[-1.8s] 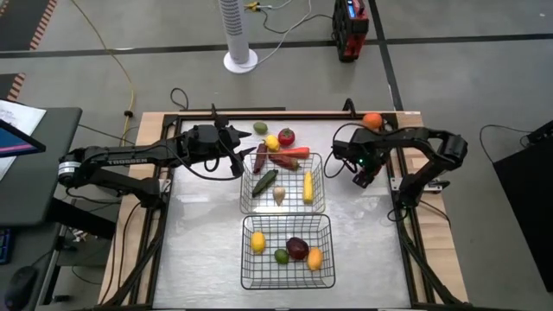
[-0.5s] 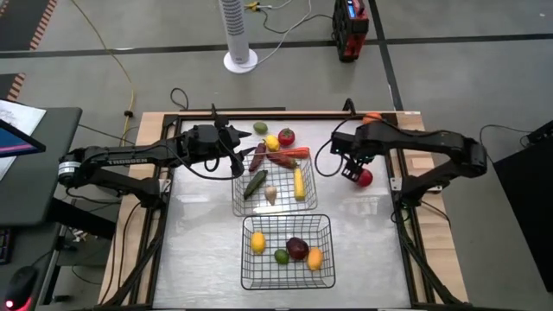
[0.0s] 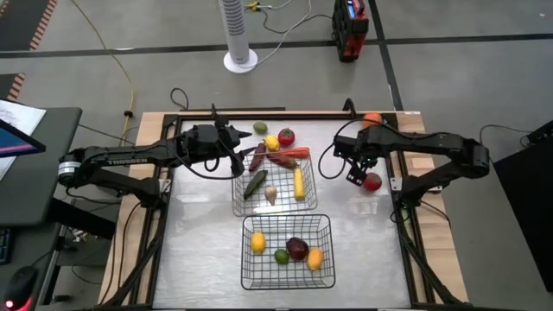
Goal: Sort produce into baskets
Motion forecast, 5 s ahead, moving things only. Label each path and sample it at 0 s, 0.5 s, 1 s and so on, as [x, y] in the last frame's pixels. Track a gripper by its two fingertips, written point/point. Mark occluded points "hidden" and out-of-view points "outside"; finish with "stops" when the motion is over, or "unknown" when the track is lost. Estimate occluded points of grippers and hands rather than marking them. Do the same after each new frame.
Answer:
red pomegranate: [372, 181] [372, 182] [373, 182] [369, 176] [344, 188] [319, 222] [306, 248] [295, 266] stops
robot's left gripper: [252, 135]/[256, 147] [252, 135]/[256, 147] [252, 134]/[256, 146] [252, 135]/[256, 147] [250, 131]/[255, 143] [251, 131]/[255, 143] [250, 132]/[255, 144] [251, 131]/[256, 143] [244, 111]/[250, 119] [245, 112]/[249, 121] [239, 116]/[238, 126]
robot's right gripper: [361, 173]/[371, 156] [367, 183]/[378, 165] [364, 188]/[376, 172] [365, 186]/[375, 171] [337, 191]/[343, 173] [321, 247]/[314, 224] [313, 254]/[308, 231] [321, 213]/[321, 189] [322, 180]/[329, 161] [318, 167]/[324, 147] [317, 167]/[322, 147]

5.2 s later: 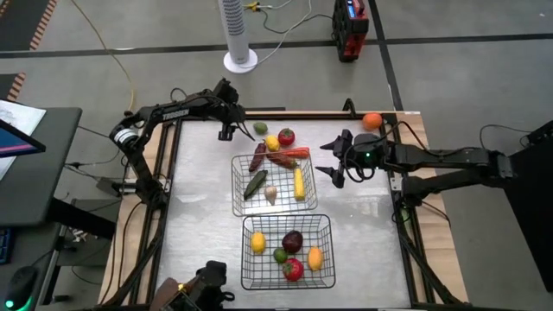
robot's right gripper: [316, 167]/[321, 148] [315, 153]/[321, 136] [311, 157]/[314, 142] [306, 157]/[310, 142] [301, 161]/[303, 145] [296, 162]/[298, 147] [299, 161]/[301, 148] [305, 154]/[307, 145] [307, 156]/[309, 145] [301, 161]/[304, 145] [300, 159]/[304, 145]

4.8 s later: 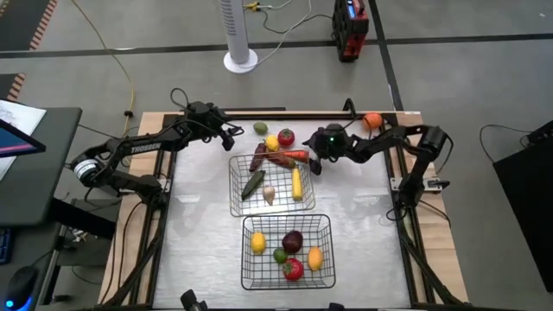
carrot: [291, 155] [291, 154] [292, 150] [296, 142] [292, 157] [280, 175] [272, 180] stops
small yellow lemon: [271, 143] [271, 143] [271, 141] [272, 133] [274, 127] stops
garlic bulb: [269, 194] [269, 194] [269, 194] [269, 194] [269, 194] [265, 200] [261, 204] stops
robot's right gripper: [298, 160]/[302, 144] [301, 158]/[304, 147] [302, 157]/[304, 148] [309, 142]/[312, 133] [304, 168]/[303, 157] [304, 156]/[307, 139] [329, 127]/[340, 116] [349, 125]/[365, 114] [359, 125]/[377, 114] [359, 122]/[377, 113] [355, 133]/[373, 124]

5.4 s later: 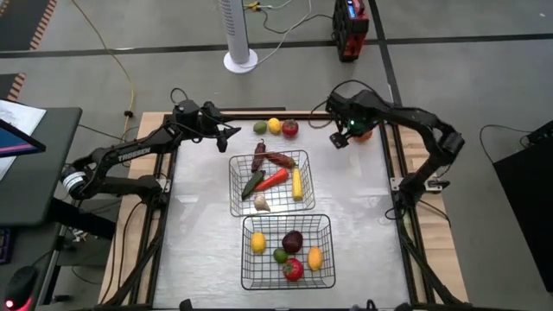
orange: [362, 133] [359, 136] [365, 145] [366, 153] [370, 154] [372, 157] [372, 160] [372, 161] [354, 162] [330, 195] [314, 224]
robot's right gripper: [347, 143]/[365, 133] [349, 134]/[368, 126] [349, 146]/[366, 138] [349, 151]/[366, 140] [365, 157]/[380, 143] [367, 164]/[380, 148] [370, 171]/[383, 156] [370, 172]/[380, 157] [353, 176]/[364, 161] [331, 208]/[336, 189] [318, 239]/[315, 217]

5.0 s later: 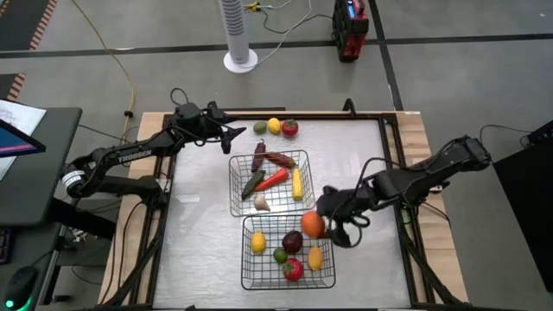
red pomegranate: [293, 270] [293, 270] [278, 269] [270, 270] stops
orange: [314, 224] [307, 257] [299, 269] [292, 263] stops
robot's left gripper: [242, 118]/[246, 127] [243, 119]/[246, 128] [242, 118]/[246, 127] [236, 114]/[241, 122] [241, 114]/[247, 121] [236, 107]/[239, 117] [234, 114]/[231, 124] [244, 116]/[243, 126] [255, 118]/[256, 127] [257, 117]/[258, 129] [260, 120]/[260, 133]
robot's right gripper: [318, 239]/[315, 217] [317, 255]/[315, 232] [328, 213]/[329, 190] [332, 188]/[336, 169] [325, 162]/[332, 145] [325, 153]/[330, 135] [324, 156]/[328, 138] stops

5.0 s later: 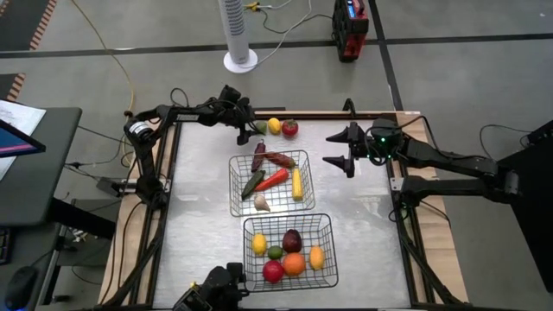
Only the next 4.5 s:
oval green lime: [260, 128] [261, 130] [261, 132] [261, 133] [259, 133] [253, 129] [251, 125] [258, 141] [266, 169] [271, 192]
robot's left gripper: [260, 120]/[260, 133] [260, 122]/[260, 135] [261, 126]/[261, 138] [260, 128]/[260, 136] [258, 128]/[257, 136] [250, 127]/[250, 135] [248, 119]/[248, 127] [258, 139]/[257, 147] [267, 164]/[264, 172] [273, 193]/[269, 202]

